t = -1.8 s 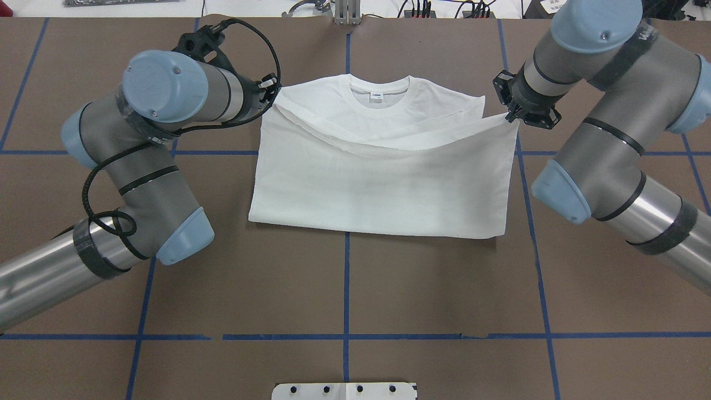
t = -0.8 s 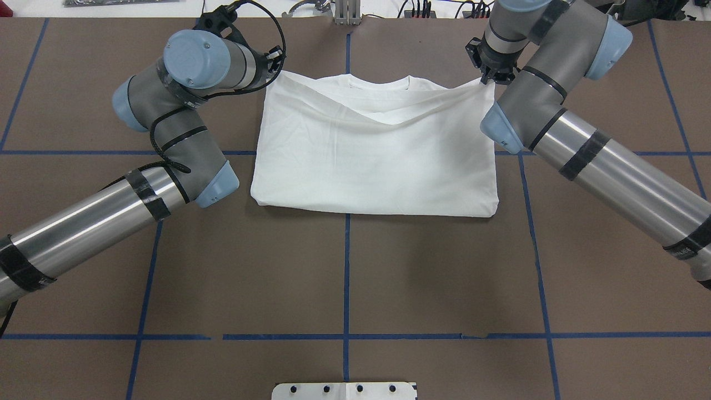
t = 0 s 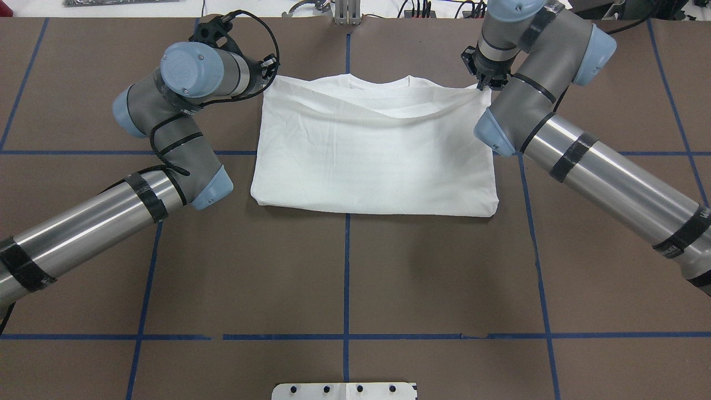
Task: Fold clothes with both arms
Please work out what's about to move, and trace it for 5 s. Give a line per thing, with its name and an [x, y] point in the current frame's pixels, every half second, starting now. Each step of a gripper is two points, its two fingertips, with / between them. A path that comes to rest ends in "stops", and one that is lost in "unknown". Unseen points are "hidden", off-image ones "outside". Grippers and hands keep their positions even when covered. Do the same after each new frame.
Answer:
white t-shirt: [375, 148] [375, 149] [375, 149] [375, 149] [375, 149] [375, 149] [375, 149] [379, 152] [396, 178] [420, 242] [430, 279]
robot's left gripper: [269, 79]/[269, 79] [257, 82]/[265, 77] [241, 83]/[255, 75] [238, 84]/[252, 77] [239, 83]/[253, 76] [238, 84]/[252, 76] [236, 84]/[250, 77] [238, 83]/[252, 75] [244, 76]/[258, 68] [257, 89]/[272, 80] [274, 162]/[293, 149]
robot's right gripper: [482, 86]/[483, 87] [479, 86]/[487, 92] [482, 92]/[514, 118] [483, 149]/[512, 180] [480, 176]/[507, 203] [479, 185]/[502, 207] [486, 196]/[492, 202] [489, 201]/[489, 201] [497, 246]/[497, 246] [483, 364]/[483, 364] outside

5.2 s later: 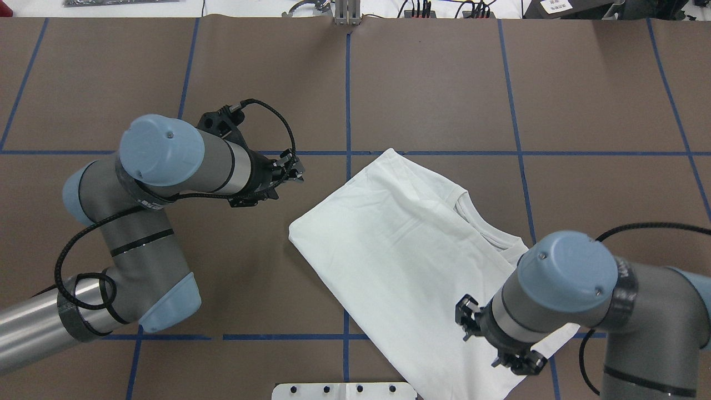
white t-shirt: [431, 283] [431, 283] [431, 283] [423, 275] [393, 240] [354, 198] [343, 185] stops
robot's left gripper: [278, 194]/[300, 180] [289, 252]/[315, 235] [293, 254]/[314, 240] [292, 240]/[306, 231] [271, 170]/[271, 169] [267, 90]/[267, 90] [269, 69]/[273, 67] [264, 81]/[288, 65] stops
robot's right gripper: [469, 342]/[493, 363] [466, 190]/[502, 226] [471, 160]/[509, 192] [474, 161]/[511, 193] [469, 166]/[507, 198] [465, 168]/[503, 199] [449, 181]/[488, 211] [420, 231]/[459, 258] [403, 252]/[438, 279] [406, 257]/[434, 279] [415, 267]/[425, 276]

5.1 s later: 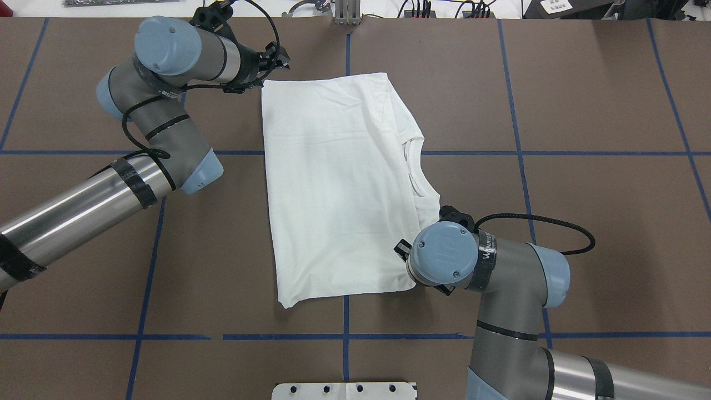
white t-shirt: [344, 187] [347, 191] [355, 203] [358, 216] [359, 219] [359, 219] [359, 220] [364, 233] [373, 248] [376, 227] [377, 208]
robot's left gripper: [263, 83]/[287, 67] [265, 82]/[289, 66] [264, 143]/[287, 124] [277, 255]/[301, 232] [278, 320]/[305, 297] [278, 332]/[302, 312] [289, 327]/[293, 323] [292, 329]/[293, 328] [297, 331]/[298, 330] [313, 250]/[314, 249] [309, 183]/[310, 183]
robot's right gripper: [417, 268]/[424, 274] [423, 270]/[425, 272] [429, 282]/[431, 284] [428, 300]/[430, 302] [428, 305]/[430, 307] [427, 305]/[430, 307] [427, 306]/[429, 308] [428, 326]/[430, 328] [444, 335]/[447, 337] [454, 264]/[457, 266] [450, 198]/[453, 200]

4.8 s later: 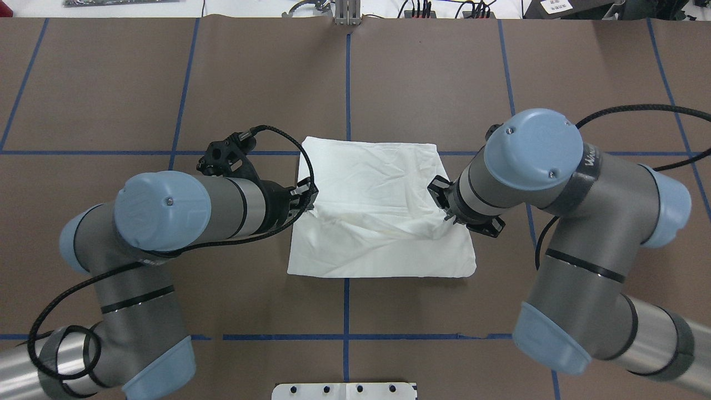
white t-shirt: [378, 211] [376, 203] [375, 195] stops
robot's left gripper: [309, 204]/[310, 203] [309, 156]/[310, 155] [299, 140]/[300, 139] [264, 123]/[292, 108] [205, 117]/[242, 110] [59, 107]/[97, 117] outside outside outside outside outside
robot's right gripper: [450, 218]/[453, 220] [444, 173]/[447, 175] [433, 147]/[437, 149] [453, 105]/[486, 121] [518, 87]/[558, 102] [627, 84]/[671, 90] outside outside outside outside outside

